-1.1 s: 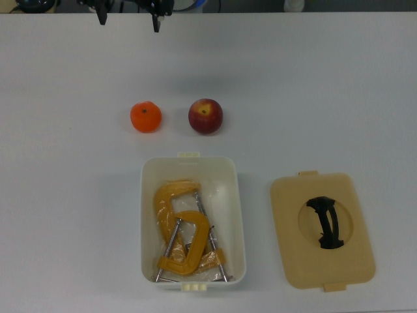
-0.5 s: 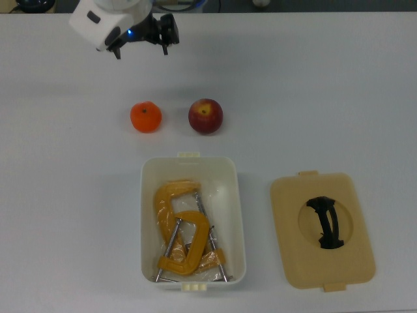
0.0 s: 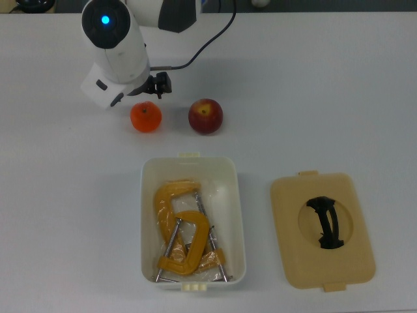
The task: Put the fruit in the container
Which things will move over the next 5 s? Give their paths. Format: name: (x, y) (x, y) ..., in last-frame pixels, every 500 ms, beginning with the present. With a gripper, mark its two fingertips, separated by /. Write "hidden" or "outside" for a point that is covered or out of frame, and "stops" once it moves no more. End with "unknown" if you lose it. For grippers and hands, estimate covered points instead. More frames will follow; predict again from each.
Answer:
orange: (146, 117) (141, 120) (139, 121) (137, 122) (132, 124) (133, 135) (159, 179) (185, 200) stops
gripper: (121, 98)/(158, 96) (122, 116)/(158, 115) (125, 118)/(153, 117) (117, 117)/(153, 117) (115, 120)/(145, 121) (114, 127)/(151, 129) (140, 170)/(178, 176) (163, 151)/(207, 161) (180, 114)/(220, 114) (187, 115)/(223, 111) (187, 115)/(220, 111)

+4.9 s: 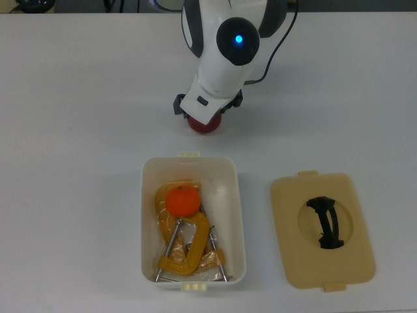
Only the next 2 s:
red apple: (205, 116) (203, 122) (193, 125) (197, 173) (214, 191)
gripper: (187, 115)/(221, 110) (185, 119)/(220, 116) (171, 120)/(213, 121) (176, 165)/(218, 173) (171, 136)/(216, 149)

